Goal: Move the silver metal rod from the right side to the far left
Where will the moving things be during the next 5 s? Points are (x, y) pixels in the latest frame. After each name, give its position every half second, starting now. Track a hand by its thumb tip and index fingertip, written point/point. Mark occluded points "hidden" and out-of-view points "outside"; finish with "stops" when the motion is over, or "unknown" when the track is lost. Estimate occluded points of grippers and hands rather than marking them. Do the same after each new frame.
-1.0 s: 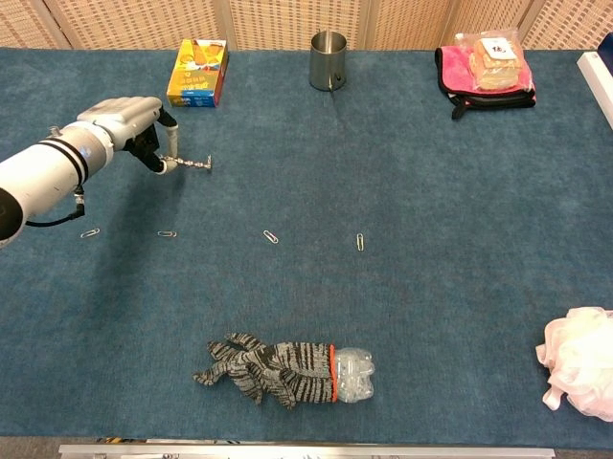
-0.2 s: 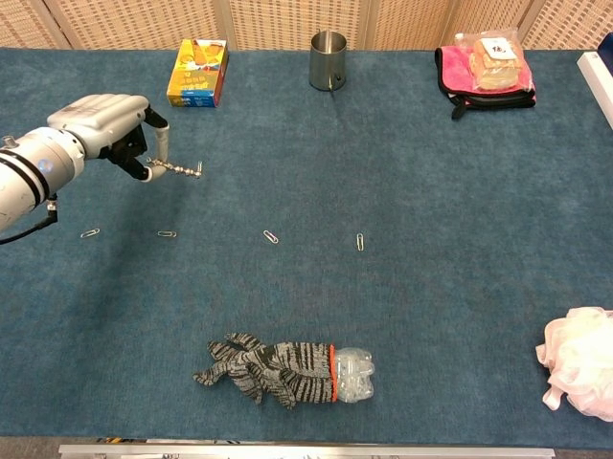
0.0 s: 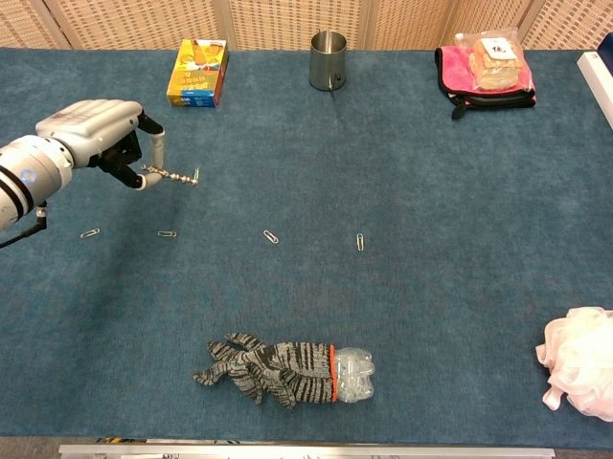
silver beaded metal rod: (170, 175) (162, 199) (151, 218) (139, 218) (102, 217) (76, 220) (67, 224) (48, 199) (44, 192) (48, 198) (48, 198)
silver paper clip: (196, 175) (189, 200) (177, 220) (166, 219) (130, 218) (105, 219) (95, 223) (78, 197) (68, 196) (68, 208) (68, 208)
silver paper clip: (167, 233) (167, 233) (167, 233) (158, 228) (122, 228) (97, 229) (89, 231) (72, 207) (59, 206) (57, 216) (57, 216)
silver paper clip: (90, 232) (90, 232) (90, 232) (90, 232) (90, 232) (90, 232) (88, 232) (72, 208) (60, 208) (57, 218) (57, 218)
white robot hand: (158, 177)/(158, 168) (149, 201)/(148, 192) (142, 220)/(141, 211) (130, 220)/(129, 211) (93, 220)/(92, 211) (67, 222)/(65, 214) (56, 226)/(55, 218) (39, 201)/(35, 194) (16, 187)/(15, 141) outside outside

